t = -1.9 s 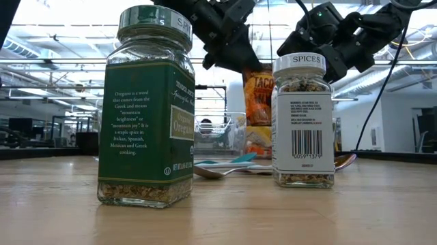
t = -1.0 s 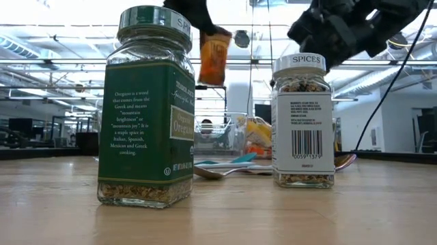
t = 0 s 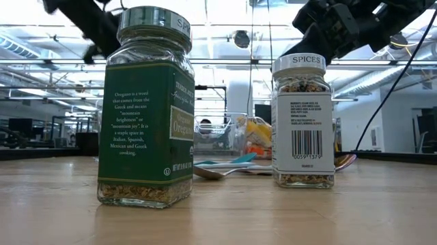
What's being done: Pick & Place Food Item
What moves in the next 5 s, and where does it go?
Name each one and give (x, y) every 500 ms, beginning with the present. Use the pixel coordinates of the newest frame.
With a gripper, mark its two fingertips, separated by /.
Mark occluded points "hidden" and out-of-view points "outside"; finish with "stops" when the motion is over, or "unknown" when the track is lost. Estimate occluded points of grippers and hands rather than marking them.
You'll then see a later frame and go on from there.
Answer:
robot's left gripper: (145, 72)/(145, 72) (163, 94)/(163, 94) (167, 96)/(167, 96) (172, 108)/(173, 108) (170, 112)/(171, 112) (169, 113)/(169, 113) (168, 113)/(170, 113) (168, 102)/(178, 99) (176, 83)/(190, 72) stops
robot's right gripper: (279, 58)/(274, 68) (279, 58)/(274, 67) (279, 58)/(274, 67) (278, 57)/(273, 66) (279, 57)/(273, 66) (278, 57)/(273, 66) (278, 57)/(273, 66) (279, 58)/(274, 67) (306, 69)/(294, 80) (365, 84)/(333, 101) (346, 117)/(302, 138)

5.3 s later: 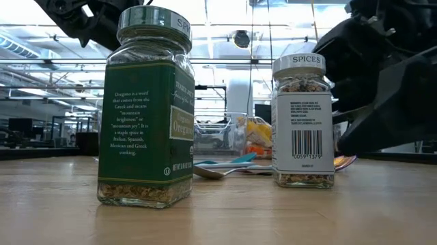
white-label spice jar: (302, 120) (302, 120) (292, 77) (265, 68) (251, 80) (253, 85) (253, 86) (253, 86) (252, 86) (241, 76) (231, 66)
robot's left gripper: (178, 83)/(191, 69) (180, 80)/(194, 65) (181, 80)/(194, 64) (200, 63)/(209, 42) (230, 68)/(241, 49) (248, 63)/(257, 42) (255, 68)/(262, 48) (257, 69)/(264, 49) (255, 70)/(263, 52) (252, 68)/(258, 55) (208, 40)/(214, 30)
robot's right gripper: (331, 128)/(282, 146) (308, 132)/(276, 146) (297, 96)/(281, 109) (256, 68)/(252, 80) (250, 92)/(246, 102) (251, 91)/(247, 101) (251, 91)/(246, 101) (252, 92)/(247, 102) (252, 92)/(247, 102) (252, 92)/(247, 104) (255, 92)/(249, 106)

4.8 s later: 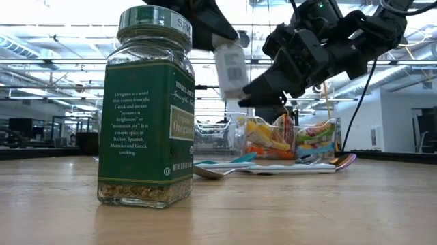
robot's left gripper: (230, 52)/(236, 40) (175, 33)/(182, 28) (144, 75)/(154, 72) (135, 109)/(146, 107) (129, 122)/(141, 120) (127, 126)/(145, 125) (144, 102)/(160, 91) (153, 60)/(157, 35) (151, 32)/outside (117, 48)/outside (117, 82)/(96, 39)
robot's right gripper: (252, 89)/(247, 103) (255, 92)/(249, 106) (253, 90)/(248, 104) (251, 87)/(246, 101) (251, 87)/(246, 101) (251, 87)/(246, 101) (251, 87)/(246, 101) (252, 87)/(246, 101) (254, 91)/(248, 105) (253, 90)/(248, 104) (272, 57)/(252, 76)

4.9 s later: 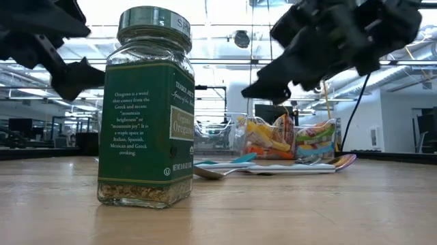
green-label oregano jar: (147, 108) (148, 108) (148, 109) (148, 109) (152, 111) (152, 111) (153, 111) (154, 95) (154, 17) (139, 21) (126, 71)
robot's left gripper: (115, 78)/(89, 31) (119, 115)/(104, 76) (138, 161)/(61, 112) (148, 155)/(101, 119) (153, 68)/(122, 20) (192, 43)/outside (197, 67)/(134, 21) (192, 63)/(163, 38) outside (143, 8)/outside (123, 60)/(130, 56)
robot's right gripper: (262, 68)/(249, 87) (268, 40)/(248, 57) (264, 45)/(247, 63) stops

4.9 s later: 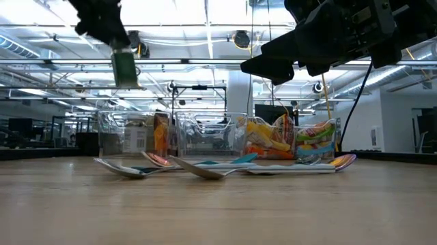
green-label oregano jar: (124, 65) (135, 99) (124, 116) (126, 125) (129, 133) stops
silver metal spoon: (280, 163) (280, 163) (280, 163) (280, 163) (280, 163) (280, 163) (280, 163) (280, 163) (280, 163) (277, 161) (264, 140)
robot's left gripper: (124, 51)/(131, 46) (127, 84)/(135, 80) (122, 97)/(131, 93) (125, 118)/(135, 116) (125, 124)/(140, 121) (137, 79)/(148, 64) (130, 58)/(127, 36) (130, 42)/(116, 16) stops
robot's right gripper: (263, 45)/(246, 63) (261, 46)/(245, 64) (261, 46)/(245, 64) (261, 46)/(245, 64) (261, 46)/(245, 64) (276, 47)/(259, 66) (312, 98)/(312, 110) (313, 136)/(320, 148) (308, 144)/(313, 154) (308, 147)/(308, 148) (293, 118)/(293, 118)

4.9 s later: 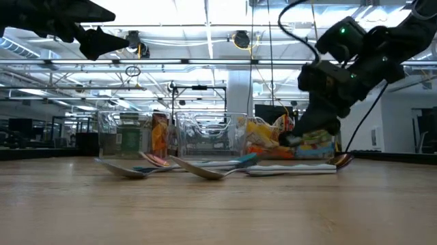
silver metal spoon: (268, 150) (249, 97) (231, 85) (217, 112) (203, 133) (203, 148) stops
robot's right gripper: (296, 126)/(296, 126) (285, 91)/(285, 91) (255, 57)/(255, 57) (234, 97)/(234, 97) (229, 111)/(229, 111) (228, 109)/(229, 104) (253, 60)/(253, 61) (335, 80)/(332, 93) (358, 130)/(358, 145) (354, 138)/(356, 155) (345, 139)/(346, 152)

